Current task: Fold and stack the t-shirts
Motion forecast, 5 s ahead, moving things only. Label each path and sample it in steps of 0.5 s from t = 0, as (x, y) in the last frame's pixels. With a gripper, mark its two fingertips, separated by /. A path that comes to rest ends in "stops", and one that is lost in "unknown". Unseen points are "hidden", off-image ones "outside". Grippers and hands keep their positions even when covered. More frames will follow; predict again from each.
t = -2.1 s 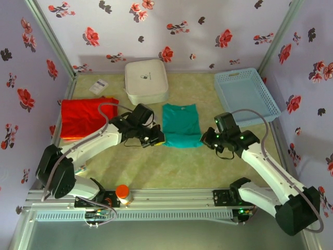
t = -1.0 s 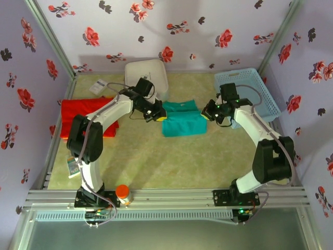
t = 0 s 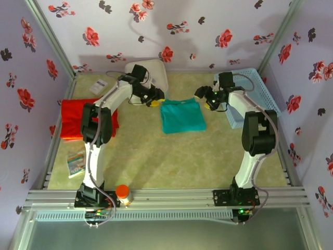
teal t-shirt: (183, 116) (182, 116) (182, 115) (183, 116) (183, 116) (179, 122) (176, 128) stops
robot's left gripper: (159, 104)/(164, 100) (177, 113)/(182, 110) (170, 113)/(173, 111) (170, 107)/(175, 104) (176, 126)/(181, 124) (173, 131)/(176, 130) (165, 133)/(172, 131) (146, 128)/(157, 125) (152, 130)/(162, 127) (157, 130)/(165, 128) (163, 131)/(167, 129)
robot's right gripper: (195, 96)/(203, 104) (186, 104)/(194, 113) (186, 110)/(193, 119) (186, 94)/(193, 104) (186, 91)/(192, 101) (187, 93)/(193, 102) (188, 96)/(196, 105) (192, 112)/(201, 121) (192, 117)/(201, 126) stops

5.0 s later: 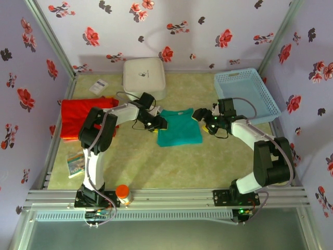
teal t-shirt: (179, 128) (173, 129) (140, 122) (124, 118) (108, 114) (97, 114) (89, 116) (88, 117) (86, 118) stops
robot's left gripper: (163, 131)/(167, 129) (158, 129)/(158, 129) (133, 114)/(133, 114) (108, 104)/(108, 105) (93, 102)/(93, 102) (82, 104)/(83, 104) (73, 108)/(73, 108) (58, 114)/(70, 113) (63, 110)/(80, 104) (79, 122)/(98, 116) (84, 120)/(102, 116)
robot's right gripper: (193, 117)/(202, 126) (194, 118)/(203, 128) (194, 119)/(202, 128) (193, 119)/(202, 128) (193, 119)/(201, 128) (192, 119)/(201, 128) (193, 120)/(201, 128) (193, 122)/(202, 131) (194, 122)/(206, 131) (206, 116)/(222, 123) (222, 121)/(241, 125)

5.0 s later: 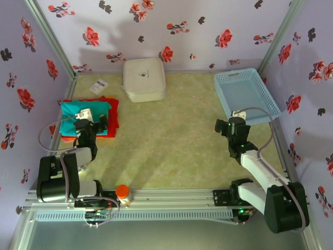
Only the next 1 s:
robot's right gripper: (222, 121)/(241, 125) (222, 117)/(241, 118) (230, 110)/(248, 115)

